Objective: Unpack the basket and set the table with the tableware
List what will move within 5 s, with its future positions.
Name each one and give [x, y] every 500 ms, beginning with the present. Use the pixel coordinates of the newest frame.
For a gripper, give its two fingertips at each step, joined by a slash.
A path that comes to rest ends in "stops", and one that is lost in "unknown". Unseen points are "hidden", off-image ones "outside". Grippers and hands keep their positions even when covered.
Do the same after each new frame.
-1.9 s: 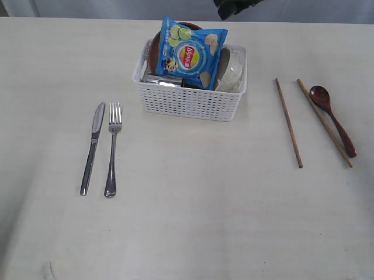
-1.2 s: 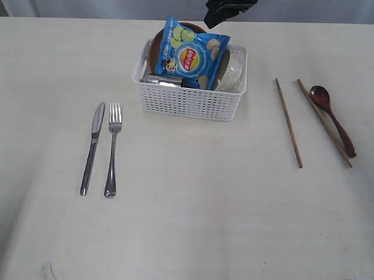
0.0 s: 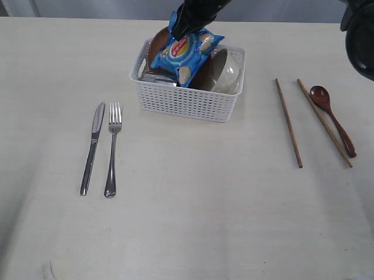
blue chips bag: [185, 50] [181, 12] hidden hidden [306, 49] stops
brown wooden plate: [178, 54] [178, 24] [304, 0] [300, 25] [296, 50] [296, 55] stops
white bowl: [223, 72] [220, 72] [219, 73] [219, 73] [219, 73] [219, 73] [219, 73] [219, 73] [218, 73] [216, 70] [221, 46]
steel cup: [159, 84] [161, 82] [165, 73] [166, 71] [167, 70] [168, 69] [168, 69] [168, 69] [168, 69] [168, 70] [171, 71]
robot's right gripper: [174, 32]/[178, 27] outside outside [316, 29]/[326, 36] outside/[332, 8] outside [173, 28]/[187, 30] outside [213, 48]/[233, 43] [233, 65]/[237, 64] [234, 43]/[235, 42]

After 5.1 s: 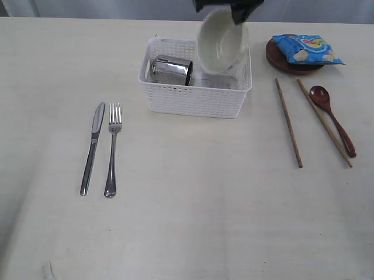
white bowl: [222, 41] [202, 3] [185, 131] [178, 167] [168, 164] stops
steel cup: [172, 71] [172, 70] [172, 70] [172, 70] [172, 70] [172, 70] [172, 70] [172, 70] [172, 57] [160, 32] [105, 41]
robot's right gripper: [237, 17]/[238, 16] outside [215, 107]/[216, 107] [204, 154]/[205, 154] [188, 140]/[204, 141] [172, 32]/[196, 38] [163, 33]/[185, 44] [173, 51]/[193, 60] [162, 53]/[177, 62] outside [83, 39]/[85, 37]

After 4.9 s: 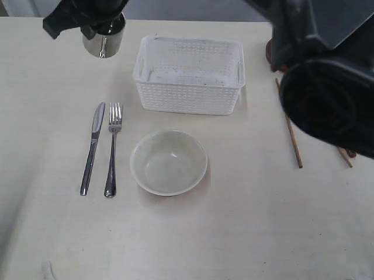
steel cup: [103, 35] [109, 65] [125, 69] [121, 68] [115, 70] [109, 73] stops
white plastic basket: [189, 75] [189, 75] [197, 75] [201, 75] stops
robot's right gripper: [87, 32]/[89, 31] [94, 68]/[96, 67] [106, 73]/[108, 71] [102, 70]/[104, 69] [102, 75]/[103, 74] [93, 75]/[107, 67] [101, 32]/[115, 22] outside outside [321, 75]/[321, 75] [336, 120]/[336, 120]

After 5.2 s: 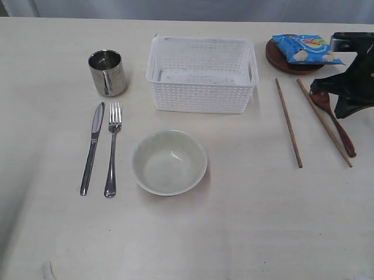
dark wooden spoon: [333, 119] [333, 119] [335, 118] [329, 100] [311, 114] [302, 126] [299, 126] [279, 117] [238, 97] [205, 114] [196, 154]
wooden chopstick: [289, 123] [289, 123] [289, 123] [289, 123] [287, 123] [277, 124] [264, 125] [258, 126] stops
wooden chopstick: [325, 123] [325, 123] [333, 122] [328, 105] [309, 118] [301, 129] [300, 128] stops
robot's right gripper: [338, 114]/[338, 114] [325, 129]/[345, 128] [333, 129]/[339, 128] [335, 116]/[339, 115] [300, 127]/[304, 127] [305, 133]/[308, 133] [297, 133]/[315, 133] [303, 133]/[310, 133] [298, 107]/[304, 106] [203, 132]/[208, 127] [211, 172]/[215, 167]

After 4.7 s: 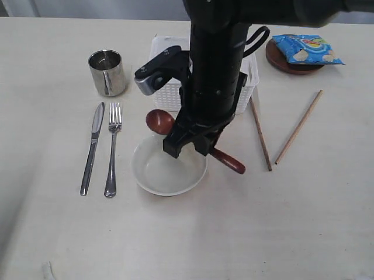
white plastic basket: [202, 75] [202, 75] [202, 75] [202, 75] [202, 75] [192, 75] [183, 76] stops
dark wooden spoon: [194, 141] [197, 166] [192, 173] stops
wooden chopstick: [258, 126] [258, 126] [258, 126] [258, 126] [258, 126] [258, 126] [262, 117] [256, 83] [192, 140] [173, 168] [171, 167]
wooden chopstick: [299, 127] [299, 127] [299, 127] [299, 127] [299, 127] [305, 129] [311, 129] [313, 123] stops
robot's right gripper: [202, 150]/[206, 145] [205, 177]/[209, 172] [186, 170]/[202, 155] [247, 90]/[264, 81] [261, 128]/[276, 125] [253, 141]/[268, 138] [262, 137]/[265, 136] [264, 94]/[267, 93] [188, 163]/[191, 161] [181, 186]/[184, 184] [179, 182]/[182, 181]

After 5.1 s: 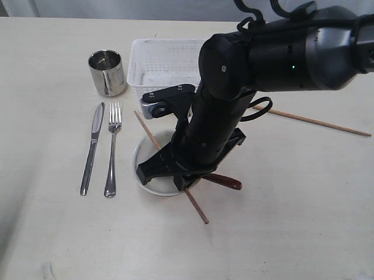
white plastic basket: [183, 76] [183, 76] [183, 76] [183, 76] [183, 76] [183, 76] [198, 72] [222, 65] stops
robot's right gripper: [179, 182]/[182, 181] [175, 180]/[182, 177] [171, 171]/[187, 163] [287, 80]/[304, 70] [290, 44]/[307, 42] [229, 29]/[253, 26] [232, 53]/[255, 51] [267, 24]/[293, 20] outside [325, 104]/[333, 93] [312, 120]/[317, 108]

